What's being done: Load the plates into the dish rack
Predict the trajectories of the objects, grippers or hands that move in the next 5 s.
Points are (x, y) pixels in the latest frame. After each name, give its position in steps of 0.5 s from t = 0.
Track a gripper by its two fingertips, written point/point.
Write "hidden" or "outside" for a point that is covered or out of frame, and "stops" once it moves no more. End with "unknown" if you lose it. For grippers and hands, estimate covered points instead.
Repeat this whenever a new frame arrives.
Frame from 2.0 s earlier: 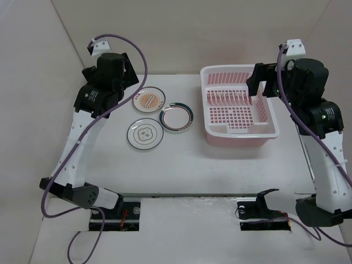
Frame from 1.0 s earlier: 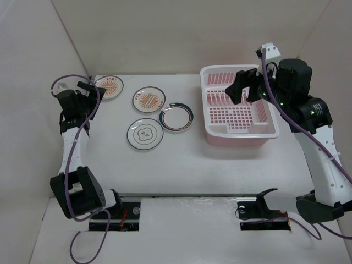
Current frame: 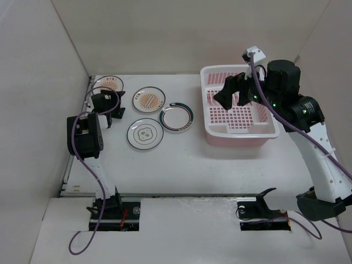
orange sunburst plate: (108, 87) (108, 87) (108, 87) (108, 87) (109, 86) (111, 85) (116, 83) (125, 71) (138, 73) (159, 94) (160, 91)
robot's left gripper: (123, 107)/(123, 92) (116, 98)/(115, 82) (115, 101)/(114, 87) (112, 100)/(111, 87) (111, 99)/(110, 91) (113, 97)/(112, 96) (113, 96)/(113, 95) (114, 78)/(115, 77) (132, 87)/(132, 86) (147, 99)/(148, 98) (148, 98)/(148, 96)
robot's right gripper: (214, 96)/(232, 86) (208, 98)/(225, 89) (205, 97)/(222, 89) (202, 97)/(217, 90) (200, 97)/(215, 89) (200, 96)/(215, 88) (198, 95)/(214, 86) (195, 96)/(211, 87) (172, 112)/(186, 94) (166, 119)/(174, 99) (163, 116)/(170, 96)

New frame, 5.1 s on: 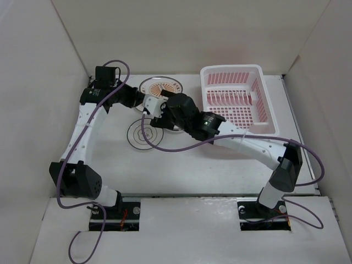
orange sunburst plate: (161, 91) (159, 93) (160, 92) (167, 84) (185, 70) (224, 67) (219, 79) (218, 83) (216, 88) (215, 90) (214, 90)
robot's left gripper: (148, 97)/(148, 96) (149, 99)/(149, 97) (149, 96)/(150, 95) (156, 83)/(158, 76) (157, 76)/(161, 59) (130, 79)/(148, 66) (114, 97)/(131, 85) (110, 98)/(127, 86) (108, 100)/(125, 87) (108, 103)/(125, 90) (105, 109)/(122, 96)
robot's right gripper: (163, 114)/(170, 96) (168, 104)/(170, 101) (168, 105)/(169, 103) (170, 101)/(171, 100) (187, 86)/(188, 86) (223, 76)/(224, 75) (218, 84)/(218, 84) (217, 86)/(218, 86) (216, 90)/(216, 90) (213, 90)/(219, 90) (212, 87)/(228, 87)

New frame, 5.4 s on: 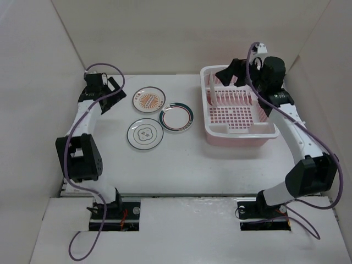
orange sunburst plate: (149, 100) (149, 100) (149, 100) (149, 99) (148, 99) (145, 98) (142, 97) (144, 101) (148, 105) (155, 101) (192, 75)
robot's left gripper: (109, 107)/(124, 96) (124, 110)/(135, 99) (132, 104)/(140, 95) (134, 102)/(138, 97) (136, 102)/(137, 101) (125, 98)/(126, 97) (122, 96)/(123, 95) (131, 104)/(132, 103) (135, 109)/(136, 108) (136, 105)/(139, 99) (118, 95)/(131, 79)
robot's right gripper: (216, 74)/(231, 71) (214, 82)/(227, 72) (213, 83)/(227, 72) (213, 79)/(227, 68) (212, 80)/(226, 69) (193, 91)/(209, 80) (167, 109)/(178, 91) (157, 113)/(164, 93) (157, 115)/(159, 109) (156, 116)/(156, 114) (193, 73)/(194, 72)

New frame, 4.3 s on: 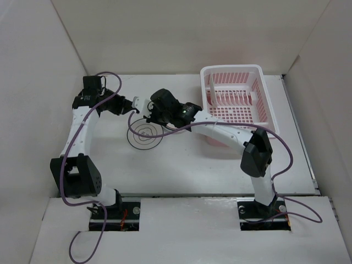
orange sunburst plate: (151, 108) (162, 88) (245, 53) (227, 82) (224, 88) stops
robot's left gripper: (135, 106)/(136, 104) (125, 94)/(134, 77) (126, 117)/(142, 105) (127, 114)/(143, 103) (126, 116)/(143, 105) (126, 116)/(143, 105) (126, 116)/(143, 105) (115, 132)/(130, 119) (125, 153)/(137, 139) (129, 148)/(136, 135) (129, 143)/(133, 134)
robot's right gripper: (155, 117)/(155, 116) (168, 99)/(169, 98) (238, 61)/(239, 61) (223, 87)/(224, 87) (222, 91)/(223, 91) (223, 90)/(224, 90) (218, 89)/(232, 88) (228, 73)/(247, 73) (220, 71)/(235, 66) (216, 72)/(231, 63) (217, 68)/(232, 58)

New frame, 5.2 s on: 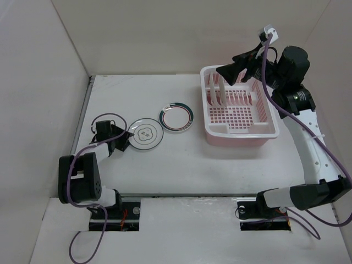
white plate with black outline: (145, 134) (144, 130) (133, 119) (138, 113) (142, 111) (147, 112) (166, 104) (228, 67) (242, 76) (237, 86) (236, 88)
robot's left gripper: (129, 142)/(132, 135) (129, 140)/(129, 139) (119, 126)/(120, 125) (123, 118)/(124, 117) (128, 116)/(128, 115) (133, 115)/(134, 114) (131, 114)/(137, 99) (126, 111)/(142, 98) (129, 100)/(148, 89) stops
robot's right gripper: (217, 68)/(232, 57) (217, 68)/(232, 57) (199, 80)/(214, 65) (162, 129)/(167, 108) (155, 126)/(159, 106) (153, 121)/(154, 118) (156, 118)/(156, 116) (228, 61)/(231, 60) (239, 81)/(241, 81) (235, 88)/(237, 88) (235, 88)/(236, 88)

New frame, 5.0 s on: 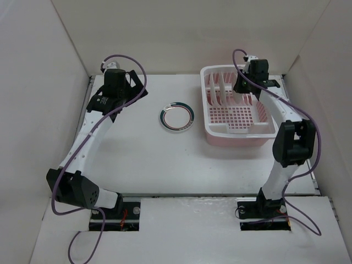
green and red rimmed plate: (177, 116) (177, 116) (177, 116) (177, 116) (177, 116) (177, 116) (180, 116) (174, 112) (164, 107) (165, 105) (166, 100)
robot's left gripper: (126, 101)/(145, 90) (126, 102)/(144, 92) (127, 107)/(145, 97) (131, 114)/(149, 105) (149, 121)/(163, 113) (160, 119)/(169, 111) (165, 117)/(166, 117) (151, 110)/(152, 110) (145, 112)/(146, 111) (146, 107)/(147, 106) (142, 107)/(150, 89)
robot's right gripper: (235, 88)/(236, 89) (233, 90)/(235, 90) (232, 90)/(238, 90) (237, 78)/(256, 79) (245, 59)/(266, 60) (241, 59)/(261, 57) (239, 54)/(258, 52) (184, 98)/(199, 81) (167, 121)/(172, 102) (163, 116)/(164, 114) (166, 112)/(166, 111)

